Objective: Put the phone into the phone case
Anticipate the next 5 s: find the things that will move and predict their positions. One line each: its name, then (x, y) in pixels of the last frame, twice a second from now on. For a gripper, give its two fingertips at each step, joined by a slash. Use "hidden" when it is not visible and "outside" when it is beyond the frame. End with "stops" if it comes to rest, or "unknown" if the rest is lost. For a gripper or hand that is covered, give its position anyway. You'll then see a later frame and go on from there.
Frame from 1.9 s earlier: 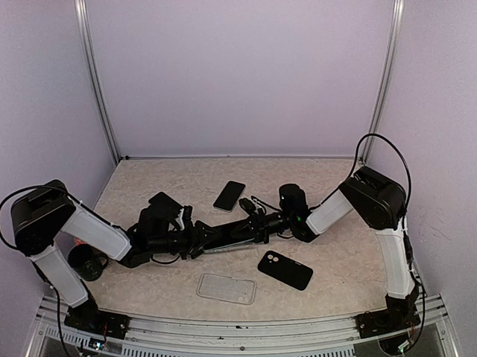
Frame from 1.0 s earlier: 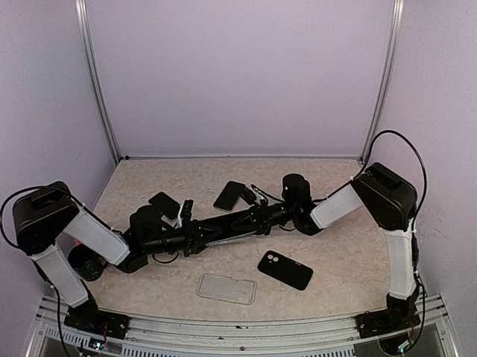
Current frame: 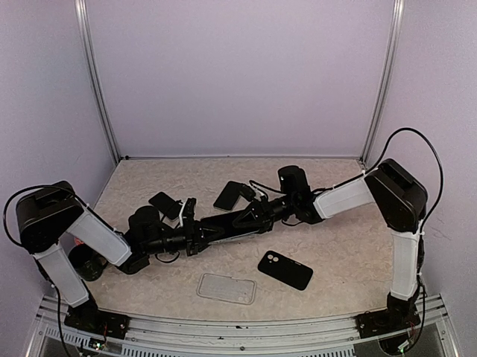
black phone in clear case: (230, 226) (229, 224) (227, 221) (228, 215) (231, 213) (232, 212) (232, 211) (231, 212) (230, 214) (229, 216) (230, 221)
robot's left gripper: (223, 234)/(224, 231) (222, 230)/(223, 228) (221, 228)/(221, 227) (220, 225)/(220, 224) (223, 222)/(223, 221) (223, 220)/(223, 219) (223, 220)/(223, 219) (224, 220)/(223, 219) (224, 221)/(223, 219) (223, 221)/(223, 220) (224, 227)/(224, 227)
robot's right gripper: (234, 226)/(234, 230) (242, 219)/(243, 223) (252, 215)/(254, 219) (263, 207)/(265, 211) (265, 208)/(263, 213) (265, 203)/(259, 211) (258, 208)/(254, 213) (257, 209)/(255, 211) (252, 213)/(252, 214) stops

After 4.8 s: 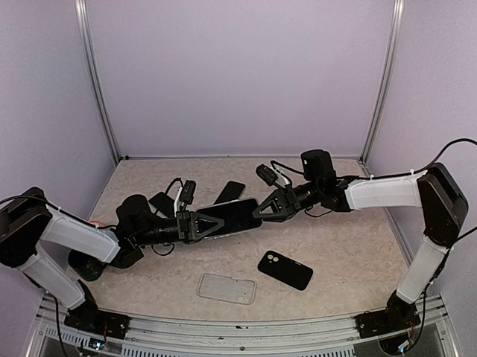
black phone in clear case: (229, 219) (231, 225) (231, 228) (232, 229) (233, 229) (234, 231) stops
robot's left gripper: (223, 224)/(224, 223) (224, 229)/(224, 229) (224, 232)/(225, 232) (226, 233)/(226, 233) (227, 231)/(228, 231) (228, 234)/(229, 233) (228, 236)/(229, 236) (228, 238)/(229, 237) (228, 239)/(229, 238) (228, 238)/(230, 237) (227, 234)/(232, 232)
robot's right gripper: (254, 215)/(253, 218) (253, 213)/(252, 216) (252, 216)/(251, 216) (251, 223)/(255, 218) (265, 225)/(268, 198) (248, 246)/(251, 208) (239, 254)/(242, 216) (238, 255)/(240, 219) (236, 252)/(239, 221) stops

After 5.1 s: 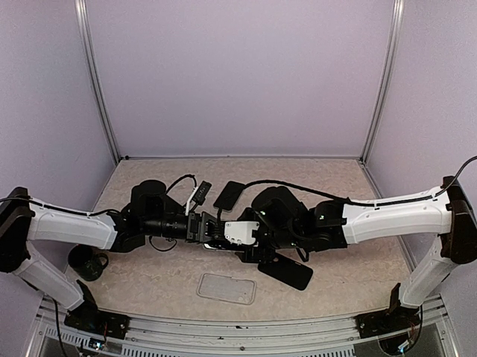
black phone in clear case: (235, 234) (235, 234) (239, 225) (257, 203) (285, 183) (304, 177) (313, 180) (318, 186) (316, 188) stops
robot's left gripper: (227, 233)/(232, 231) (217, 227)/(225, 224) (190, 213)/(197, 207) (188, 212)/(195, 205) (188, 212)/(195, 204) (183, 213)/(194, 206) (177, 211)/(195, 207) stops
robot's right gripper: (237, 252)/(239, 222) (236, 252)/(239, 222) (241, 246)/(246, 217) (257, 216)/(270, 193) (283, 193)/(302, 178) (301, 181)/(322, 175) (305, 186)/(325, 183) (310, 191)/(329, 190) (308, 191)/(327, 190) stops

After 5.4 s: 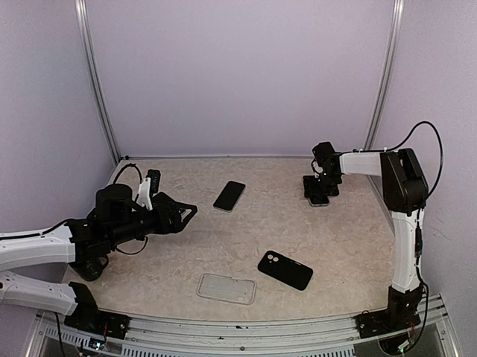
black phone: (230, 196) (230, 196) (230, 196) (230, 196) (230, 196) (230, 196) (230, 196) (230, 196) (230, 196) (235, 197) (244, 198)
robot's left gripper: (174, 210)/(196, 209) (175, 208)/(196, 206) (175, 208)/(196, 206) (175, 209)/(197, 207) (180, 200)/(205, 196) (193, 191)/(216, 184) (206, 188)/(229, 181) (210, 197)/(232, 191) (215, 200)/(236, 194) (224, 204)/(246, 199) (239, 208)/(261, 204)
robot's right gripper: (307, 195)/(326, 194) (306, 194)/(327, 194) (306, 191)/(329, 190) (307, 172)/(332, 169) (287, 179)/(312, 173) (279, 186)/(304, 180) (277, 189)/(303, 183) (276, 191)/(302, 185) (276, 190)/(302, 185) (276, 189)/(302, 184) (276, 184)/(302, 179)

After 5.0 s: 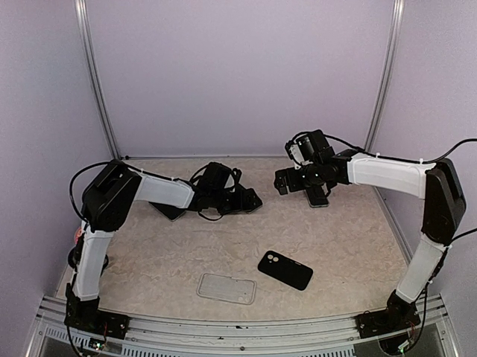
black phone: (244, 198) (244, 198) (244, 198) (244, 198) (244, 198) (244, 198) (244, 198) (244, 198) (245, 197) (242, 193) (230, 199)
robot's left gripper: (239, 208)/(261, 204) (228, 212)/(249, 206) (205, 200)/(227, 191) (190, 204)/(213, 195) (176, 206)/(198, 196) (171, 210)/(192, 201) (170, 212)/(191, 203) (169, 211)/(190, 202) (169, 214)/(190, 205) (170, 218)/(190, 208) (178, 216)/(195, 205)
robot's right gripper: (276, 184)/(302, 179) (275, 183)/(301, 177) (262, 188)/(284, 177) (252, 202)/(270, 188) (245, 208)/(264, 194) (243, 208)/(261, 194) (241, 207)/(256, 195) (242, 206)/(255, 197) (246, 210)/(258, 199) (242, 204)/(254, 192) (232, 212)/(244, 196)

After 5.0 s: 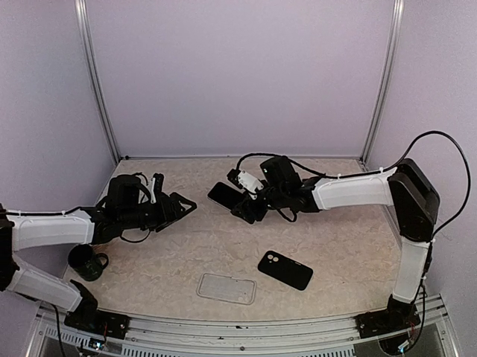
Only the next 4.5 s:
black phone: (230, 199) (229, 199) (222, 209) (218, 215) (219, 215) (220, 215) (221, 214) (223, 209) (227, 202) (232, 198)
robot's left gripper: (178, 216)/(195, 205) (186, 213)/(199, 202) (193, 212)/(203, 201) (201, 214)/(206, 207) (204, 212)/(206, 209) (206, 210)/(206, 209) (205, 210)/(206, 209) (204, 204)/(205, 203) (206, 197)/(206, 196) (213, 197)/(213, 196)
robot's right gripper: (233, 212)/(244, 196) (232, 216)/(243, 197) (225, 227)/(234, 205) (222, 232)/(230, 208) (224, 231)/(232, 207) (223, 232)/(233, 202) (225, 206)/(243, 177) (248, 197)/(261, 184) (255, 194)/(258, 193) (256, 192)/(255, 194)

